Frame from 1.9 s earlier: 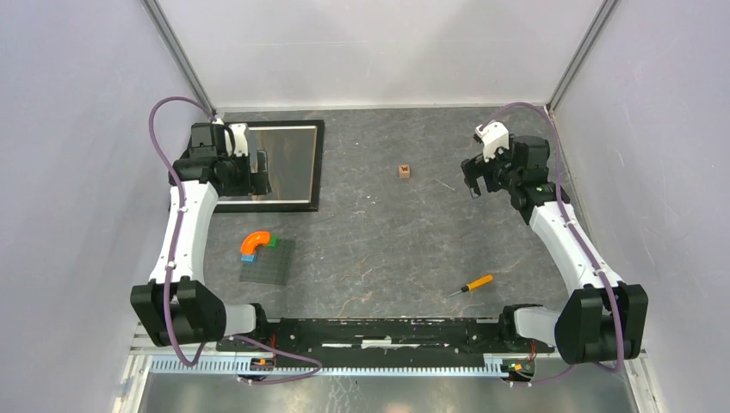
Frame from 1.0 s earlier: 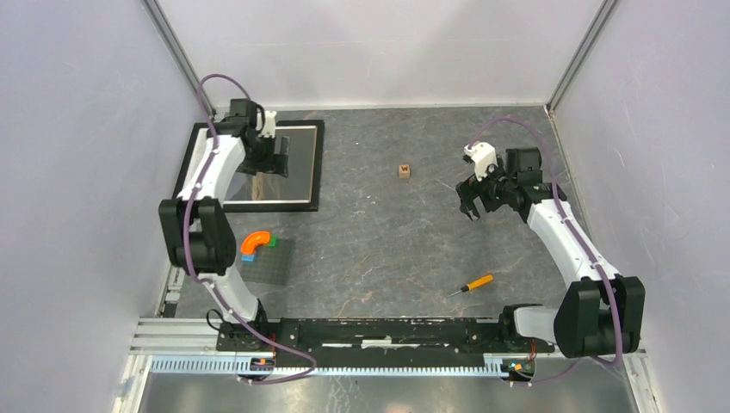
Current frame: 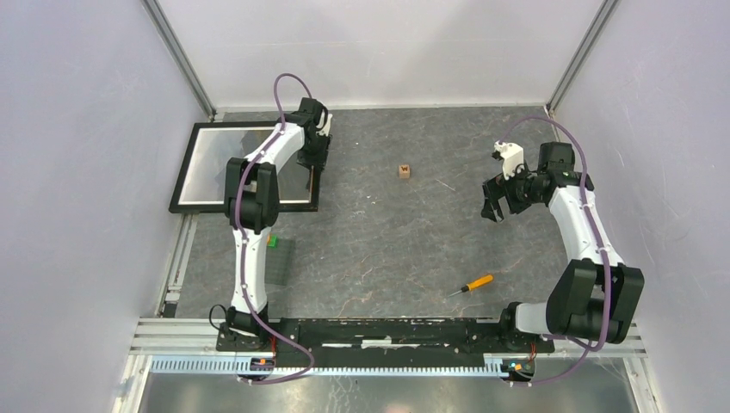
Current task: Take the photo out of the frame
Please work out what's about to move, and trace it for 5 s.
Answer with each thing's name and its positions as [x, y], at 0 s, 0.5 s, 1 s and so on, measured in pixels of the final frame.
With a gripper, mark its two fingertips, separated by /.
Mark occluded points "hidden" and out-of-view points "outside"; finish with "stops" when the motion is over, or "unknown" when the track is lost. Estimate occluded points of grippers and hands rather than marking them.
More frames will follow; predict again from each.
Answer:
black picture frame with brown backing: [251, 165] [258, 166] [281, 168] [315, 174] [360, 182] [381, 191] [379, 197] [378, 201] [378, 203] stops
small wooden cube: [404, 171] [404, 171] [404, 171] [405, 171] [428, 168] [440, 167] stops
robot's left gripper: [312, 168]/[323, 170] [320, 174]/[325, 176] [335, 199]/[339, 203] [357, 219]/[360, 224] [385, 240]/[385, 246] [379, 254]/[378, 260] [366, 255]/[367, 273] [386, 256]/[387, 262] [388, 260]/[388, 261] [390, 265]/[390, 266] [388, 267]/[388, 269]
robot's right gripper: [482, 213]/[505, 198] [483, 213]/[506, 198] [482, 214]/[504, 199] [483, 214]/[505, 200] [482, 220]/[504, 206] [476, 228]/[497, 215] [467, 229]/[487, 220] [459, 230]/[478, 227] [442, 230]/[456, 233] [424, 222]/[431, 234] [420, 220]/[422, 229]

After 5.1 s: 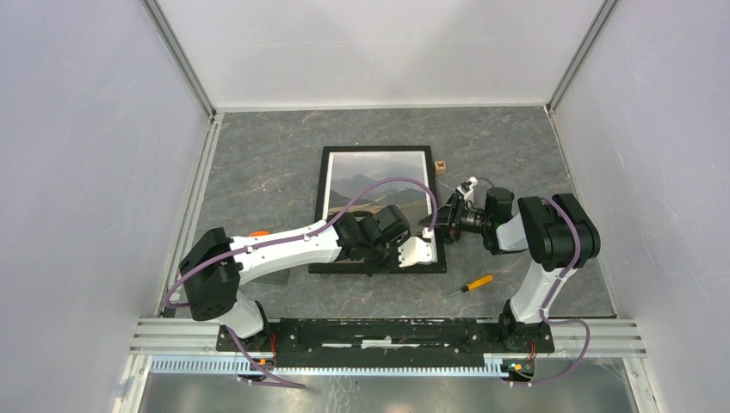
black picture frame with brown backing: [378, 208] [380, 202] [392, 167] [406, 140] [398, 155] [380, 192] [378, 214] stops
robot's left gripper: [387, 268]/[387, 269] [379, 220]/[389, 253] [325, 147]/[352, 171] [264, 134]/[301, 142] [223, 138]/[259, 131] [213, 140]/[249, 131] [218, 155]/[252, 145] [222, 175]/[256, 166] [228, 183]/[262, 177] [246, 185]/[278, 188] [278, 207]/[303, 222]
robot's right gripper: [418, 223]/[421, 232] [418, 218]/[419, 221] [424, 180]/[427, 181] [438, 153]/[443, 151] [430, 150]/[435, 144] [406, 212]/[407, 203] [406, 246]/[406, 240] [405, 249]/[405, 242] [405, 266]/[403, 238] [413, 258]/[410, 224] [485, 280]/[481, 251]

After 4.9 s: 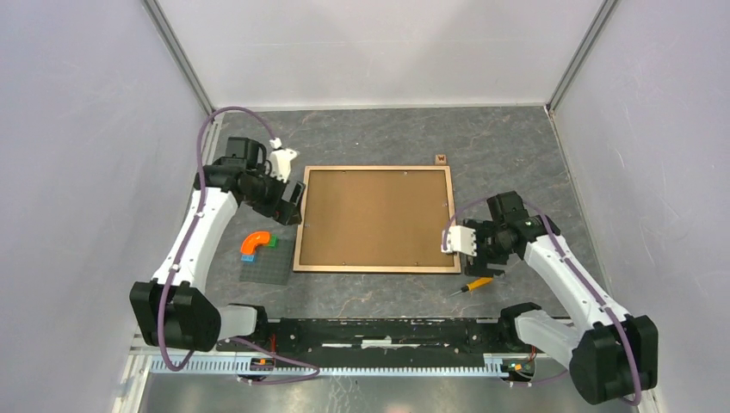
orange-handled screwdriver: [472, 285] hidden hidden [408, 188] [392, 140] [384, 113] [385, 112] [384, 116] [373, 151] [372, 188] [373, 226]
robot's left gripper: [274, 207]/[299, 220] [282, 206]/[306, 221] [282, 205]/[306, 220] [288, 163]/[315, 174] [330, 142]/[354, 164] [344, 146]/[370, 166] [369, 143]/[391, 157] [377, 137]/[379, 138] [360, 170]/[361, 171] [367, 223]/[368, 223] [366, 235]/[366, 236]
robot's right gripper: [480, 271]/[478, 240] [484, 296]/[478, 274] [474, 288]/[473, 286] [410, 197]/[411, 194] [381, 123]/[382, 121] [381, 119]/[382, 119] [380, 118]/[381, 118] [376, 127]/[379, 127] [424, 174]/[440, 145] [400, 223]/[393, 189] [383, 227]/[380, 221]

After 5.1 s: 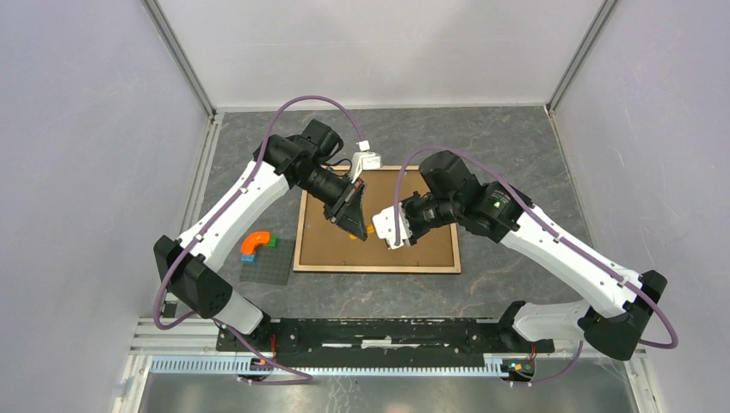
orange-handled screwdriver: [373, 229] [371, 231] [383, 213] [386, 212] [388, 215] [389, 216] [388, 215] [387, 214] [383, 211] [378, 207] [388, 203]
robot's left gripper: [366, 236]/[366, 236] [364, 238]/[365, 239] [346, 201]/[355, 218] [354, 184]/[362, 208] [375, 206]/[378, 221] [378, 209]/[380, 219] [381, 210]/[382, 215] [382, 213]/[383, 217] [371, 208]/[372, 210] [373, 210]/[376, 210] [383, 206]/[386, 205]
robot's right gripper: [382, 226]/[380, 221] [383, 233]/[378, 219] [385, 223]/[385, 220] [385, 227]/[385, 225] [382, 233]/[381, 231] [380, 231]/[379, 230] [380, 234]/[379, 232] [378, 232]/[378, 231] [427, 176]/[433, 159] [460, 211]/[472, 192] [461, 223]/[466, 202]

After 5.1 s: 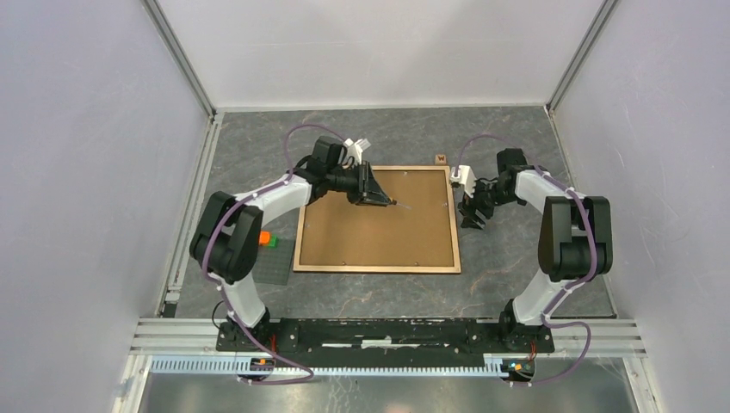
orange-handled screwdriver: [390, 202] [421, 201] [427, 201] [431, 201] [433, 198] [432, 195] [433, 195] [432, 195] [430, 197] stops
robot's left gripper: [388, 204]/[391, 203] [419, 200]/[423, 201] [426, 200]/[429, 202] [431, 203]/[434, 205] [433, 200]/[437, 202] [430, 193]/[434, 195] [433, 195]/[436, 198] [432, 195]/[435, 198] [428, 202]/[431, 205] [423, 206]/[426, 209] [420, 211]/[423, 214]
robot's right gripper: [461, 224]/[465, 204] [455, 220]/[463, 207] [451, 213]/[459, 209] stops

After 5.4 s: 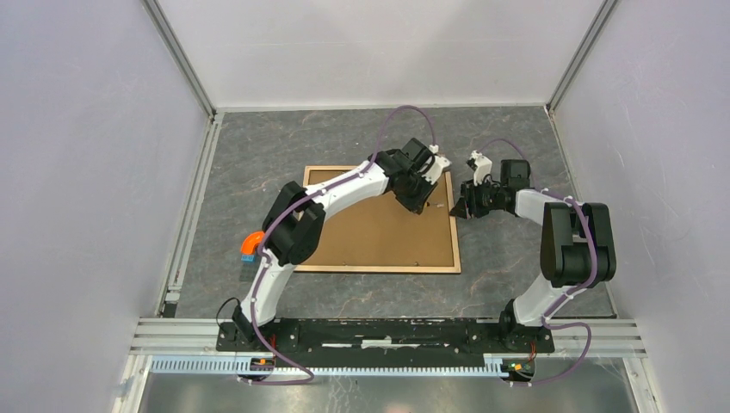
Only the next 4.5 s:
black picture frame with brown backing: [378, 218] [378, 218] [378, 218] [378, 218] [378, 218] [378, 218] [378, 218] [379, 217] [384, 210] [388, 205]
small wooden cube: hidden hidden [440, 160] [440, 160] [440, 160] hidden [440, 160] [439, 157] [431, 143] [425, 132]
orange-handled screwdriver: [424, 202] [428, 204] [431, 207] [428, 201] [424, 203] [414, 193] [390, 180] [374, 176] [362, 173] [352, 171]
robot's left gripper: [417, 209]/[420, 212] [414, 202]/[417, 205] [415, 209]/[418, 211] [406, 207]/[416, 209] [415, 194]/[424, 194] [420, 191]/[421, 191] [385, 175]/[387, 174] [373, 172]/[376, 172] [360, 170]/[363, 170] [347, 169]/[350, 168]
robot's right gripper: [450, 212]/[458, 209] [433, 208]/[439, 192] [423, 211]/[423, 211] [421, 209]/[421, 209] [416, 211]/[416, 211] [413, 206]/[413, 206] [442, 217]/[459, 207] [448, 232]/[462, 228] [457, 205]/[459, 205] [458, 187]/[460, 185]

